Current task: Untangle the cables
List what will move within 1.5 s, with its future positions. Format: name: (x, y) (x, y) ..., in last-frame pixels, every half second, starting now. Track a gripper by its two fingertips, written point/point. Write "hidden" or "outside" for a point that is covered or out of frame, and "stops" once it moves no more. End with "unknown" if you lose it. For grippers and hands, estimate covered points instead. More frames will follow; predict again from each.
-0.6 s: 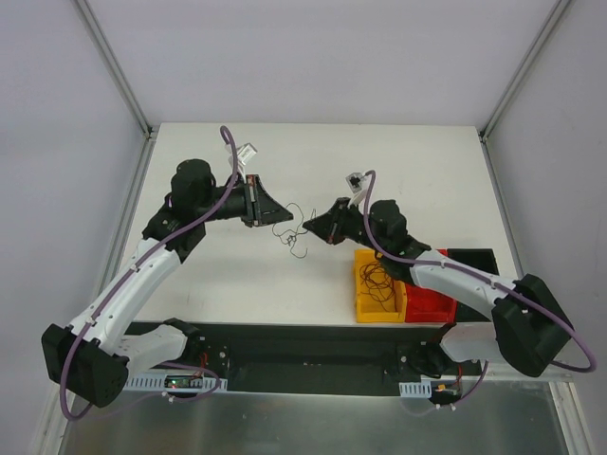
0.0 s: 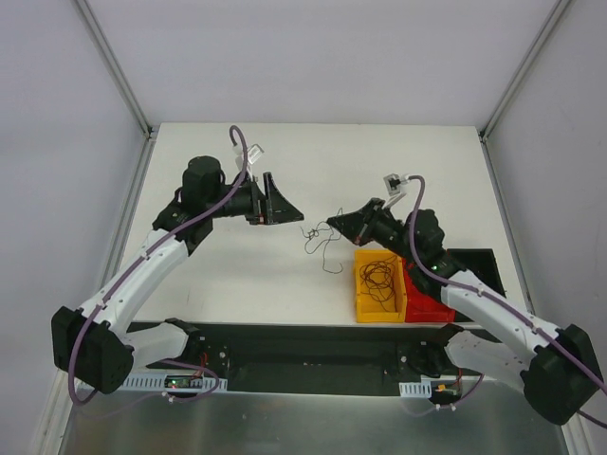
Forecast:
thin black cable: (322, 239) (407, 229) (482, 233) hidden
robot's left gripper: (291, 214)/(304, 214) (285, 194)/(301, 207) (287, 216)/(305, 243) (285, 219)/(305, 250)
robot's right gripper: (328, 219)/(328, 219) (431, 220)/(431, 220) (514, 248)/(514, 248) (500, 276)/(500, 276)

